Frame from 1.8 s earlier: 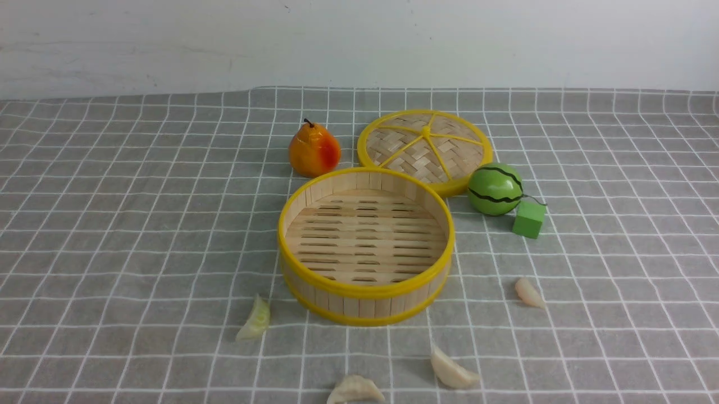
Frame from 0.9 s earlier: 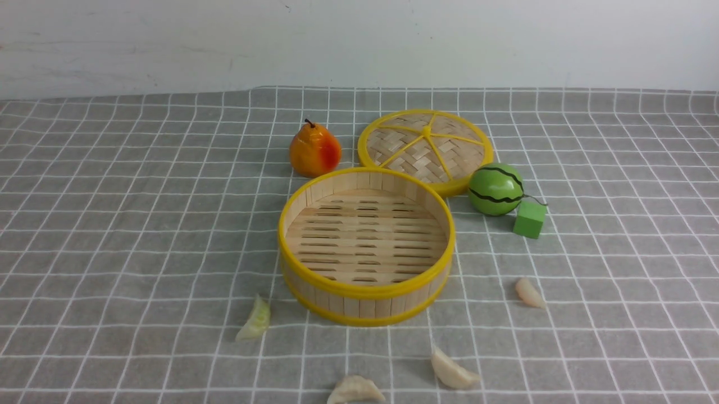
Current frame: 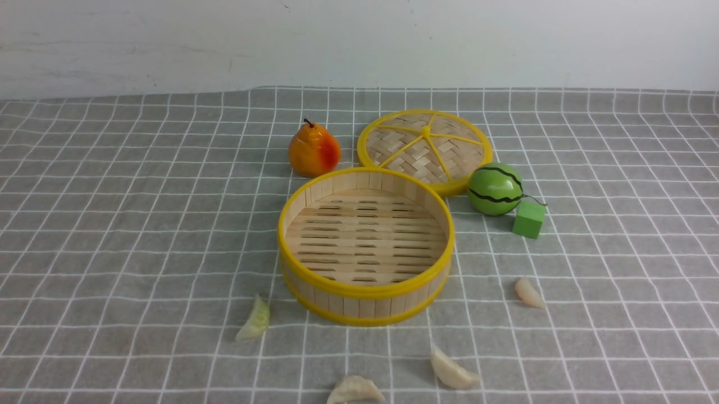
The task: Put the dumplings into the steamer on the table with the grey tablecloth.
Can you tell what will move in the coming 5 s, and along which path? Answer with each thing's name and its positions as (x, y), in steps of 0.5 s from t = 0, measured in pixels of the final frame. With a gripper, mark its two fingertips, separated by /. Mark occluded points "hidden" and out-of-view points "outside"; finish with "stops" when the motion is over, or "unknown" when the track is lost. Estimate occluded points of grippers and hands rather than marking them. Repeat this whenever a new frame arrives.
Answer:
pale green dumpling: (255, 321) (255, 321) (255, 321) (255, 321) (255, 321) (253, 321) (260, 271) (291, 203) (318, 219) (322, 229) (322, 229)
robot's left gripper: outside outside (64, 360)/(69, 356) (51, 344)/(51, 344) (190, 321)/(232, 335) (236, 316)/(278, 331) (244, 318)/(262, 323) (296, 185)/(315, 186) (322, 226)/(339, 228) (298, 182)/(345, 187) outside
robot's right gripper: outside outside outside (642, 368)/(642, 367) outside outside outside (542, 397)/(543, 396) (541, 394)/(542, 393) (537, 360)/(538, 358) (455, 324)/(455, 324)

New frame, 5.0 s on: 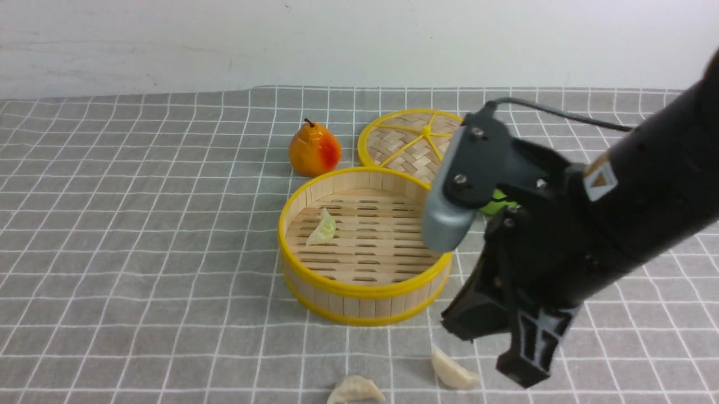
white dumpling: (356, 391) (356, 391) (357, 390) (361, 317) (366, 215) (366, 225) (363, 223) (363, 223) (363, 223) (363, 223) hidden
white dumpling: (453, 370) (453, 370) (453, 370) (453, 370) (453, 370) (453, 370) (453, 370) (453, 370) (455, 372) (456, 348) (406, 281)
robot's right gripper: (455, 324)/(455, 324) outside/(360, 384) outside/(360, 370) (359, 330)/(364, 311) (359, 217)/(372, 210) (362, 229)/(388, 218) (351, 184)/(395, 165) (451, 360)/(491, 334) (429, 374)/(465, 350) (435, 374)/(453, 361) (374, 230)/(393, 220)

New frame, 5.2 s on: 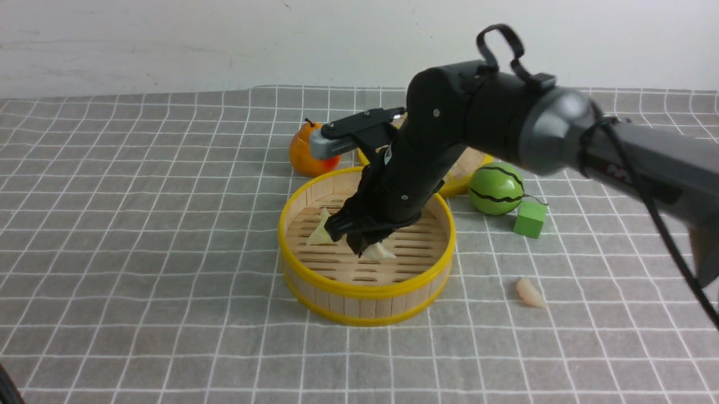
white dumpling: (373, 247) (354, 255) stops
pinkish dumpling: (529, 293) (529, 293) (529, 293) (527, 283) (521, 259) (494, 238) (400, 236) (397, 248) stops
robot's left gripper: outside outside outside outside outside outside outside (28, 402)/outside (97, 375)/(103, 376) (103, 397)/(109, 398) (103, 397)/(110, 398)
robot's right gripper: (354, 244)/(373, 235) (336, 260)/(367, 245) (434, 168)/(470, 146) (512, 281)/(547, 265) (516, 295)/(544, 286) (461, 221)/(476, 215) (385, 246)/(399, 239) (390, 211)/(420, 197) (486, 160)/(486, 160) (597, 229)/(597, 229) (637, 262)/(637, 262)

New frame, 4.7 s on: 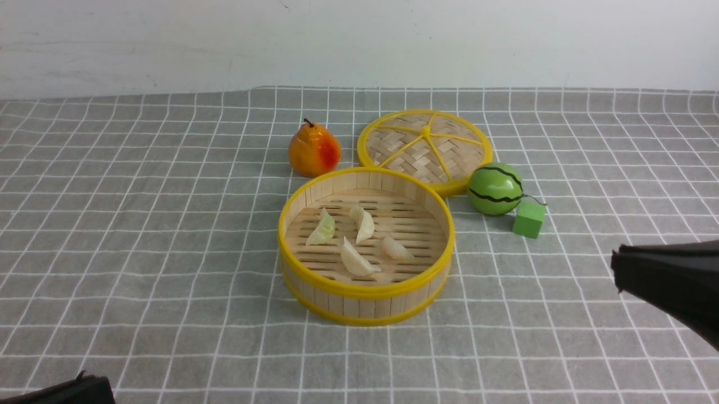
robot's left gripper: (103, 397)/(109, 398) (102, 396)/(110, 399) (102, 396)/(111, 399) (101, 396)/(111, 399) (101, 396)/(112, 399) (96, 394)/(108, 398) (69, 327)/(69, 327) outside outside stops
robot's right gripper: (615, 265)/(616, 265) (649, 294)/(649, 294) outside outside outside outside stops

